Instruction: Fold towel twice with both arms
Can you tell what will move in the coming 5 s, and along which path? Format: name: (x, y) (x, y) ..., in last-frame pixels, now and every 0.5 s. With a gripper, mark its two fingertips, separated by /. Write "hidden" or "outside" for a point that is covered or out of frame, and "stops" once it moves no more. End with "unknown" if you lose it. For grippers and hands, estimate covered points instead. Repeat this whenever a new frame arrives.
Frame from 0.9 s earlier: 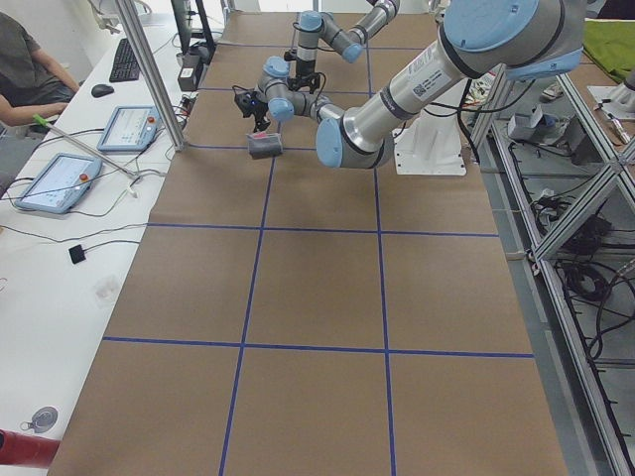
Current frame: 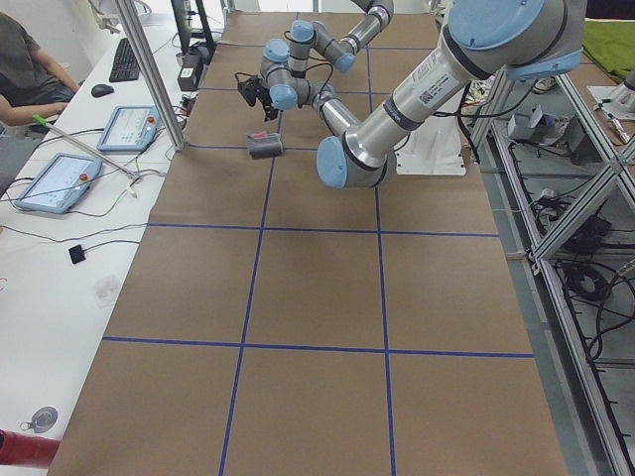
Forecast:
robot's left gripper: (266, 121)/(253, 103) (274, 134)/(260, 116) stops
robot's right gripper: (281, 112)/(298, 109) (266, 122)/(284, 121) (274, 134)/(292, 132) (273, 134)/(290, 132) (270, 132)/(286, 131) (267, 134)/(282, 133) (268, 136)/(282, 134) (269, 137)/(281, 136) (275, 137)/(275, 137) (277, 134)/(278, 134) (283, 131)/(284, 131)

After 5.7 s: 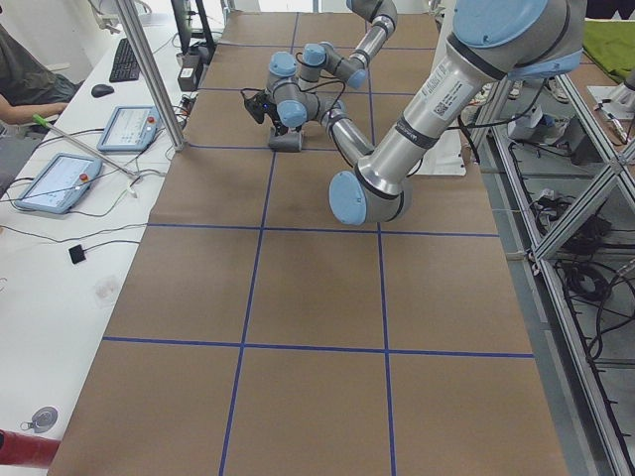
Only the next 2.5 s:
robot's left gripper: (276, 135)/(262, 117) (276, 134)/(262, 116) (276, 135)/(262, 117) (274, 139)/(260, 120) (281, 174)/(275, 153) (278, 239)/(286, 217)
robot's right gripper: (297, 131)/(297, 131) (299, 127)/(307, 126) (296, 124)/(313, 121) (284, 118)/(301, 115) (278, 90)/(292, 85) (289, 61)/(296, 53)

